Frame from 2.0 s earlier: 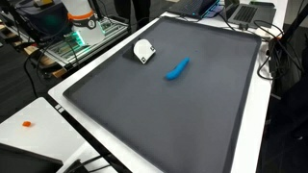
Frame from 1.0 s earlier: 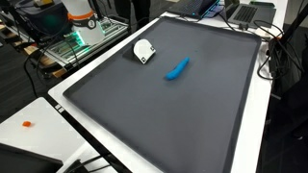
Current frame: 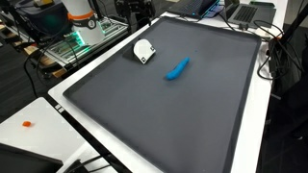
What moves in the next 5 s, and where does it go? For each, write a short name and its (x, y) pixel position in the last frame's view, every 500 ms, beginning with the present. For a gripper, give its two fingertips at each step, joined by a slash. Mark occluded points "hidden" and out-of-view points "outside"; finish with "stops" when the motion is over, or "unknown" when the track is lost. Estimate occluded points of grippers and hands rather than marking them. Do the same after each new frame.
white dough scraper: (144, 51) (144, 51) (144, 51) (144, 51) (144, 51) (144, 51) (145, 50) (146, 49) (147, 44) (153, 31) (167, 25)
gripper: (131, 25)/(149, 25) (134, 34)/(151, 35) (136, 39)/(152, 41) (137, 44)/(153, 46) (137, 45)/(152, 48) (139, 45)/(153, 47) (143, 46)/(150, 48) (147, 47)/(148, 47) (149, 43)/(150, 43) (152, 26)/(153, 26) (165, 19)/(166, 19)

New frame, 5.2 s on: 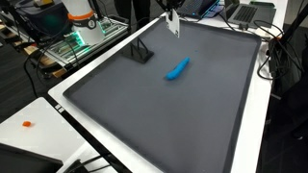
white dough scraper: (173, 23) (184, 29) (189, 37) (190, 39) (191, 41) (192, 46) (192, 51) (192, 54) (193, 57) (192, 57) (189, 57)
gripper: (170, 20)/(171, 20) (181, 27)/(182, 27) (186, 37)/(186, 36) (188, 38)/(188, 38) (189, 39)/(189, 39) (189, 45)/(189, 45) (190, 50)/(190, 49) (190, 53)/(190, 52) (190, 56)/(191, 55) (190, 56)/(190, 56) (187, 56)/(187, 55)

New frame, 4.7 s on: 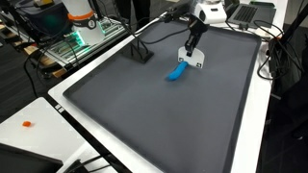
white dough scraper: (191, 57) (187, 57) (186, 55) (185, 54) (184, 52) (186, 52) (185, 53) (183, 55) (182, 57) stops
gripper: (189, 56)/(189, 56) (185, 55)/(185, 55) (184, 55)/(184, 54) (182, 53)/(182, 52) (182, 51)/(182, 50) (183, 50)/(184, 49) (182, 52)/(183, 51) (180, 54)/(181, 54) (179, 56)/(180, 55) (179, 57)/(179, 56) (178, 58)/(178, 57)

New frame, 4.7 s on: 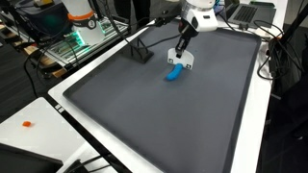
gripper: (178, 57)/(178, 57) (178, 58)/(178, 57) (176, 55)/(177, 55) (176, 54)/(176, 54) (179, 50)/(179, 49) (177, 53)/(178, 52) (177, 56)/(178, 56) (177, 59)/(177, 58) (176, 60)/(177, 59) stops

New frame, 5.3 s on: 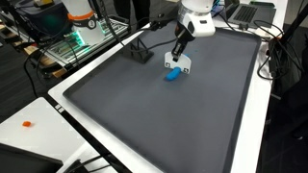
gripper: (175, 61)/(175, 61) (172, 59)/(172, 58) (172, 59)/(172, 58) (175, 57)/(175, 57) (175, 59)/(175, 59) (174, 61)/(175, 61) (174, 64)/(175, 64) (175, 66)/(175, 66) (174, 67)/(175, 67) (174, 67)/(174, 66) (172, 65)/(173, 64)

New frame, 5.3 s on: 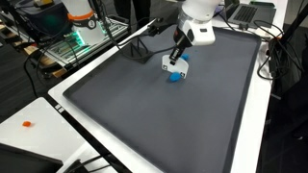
white dough scraper: (175, 66) (173, 62) (171, 58) (169, 52) (166, 45) (163, 38) (155, 42) (150, 46) (145, 48) (145, 49) (145, 51)
gripper: (172, 64)/(172, 64) (169, 62)/(170, 61) (167, 57)/(168, 57) (168, 49)/(168, 49) (167, 36)/(168, 35) (161, 32)/(162, 32) (154, 38)/(155, 38) (151, 42)/(152, 42) (147, 43)/(147, 43) (146, 46)/(146, 46) (146, 47)/(147, 47)

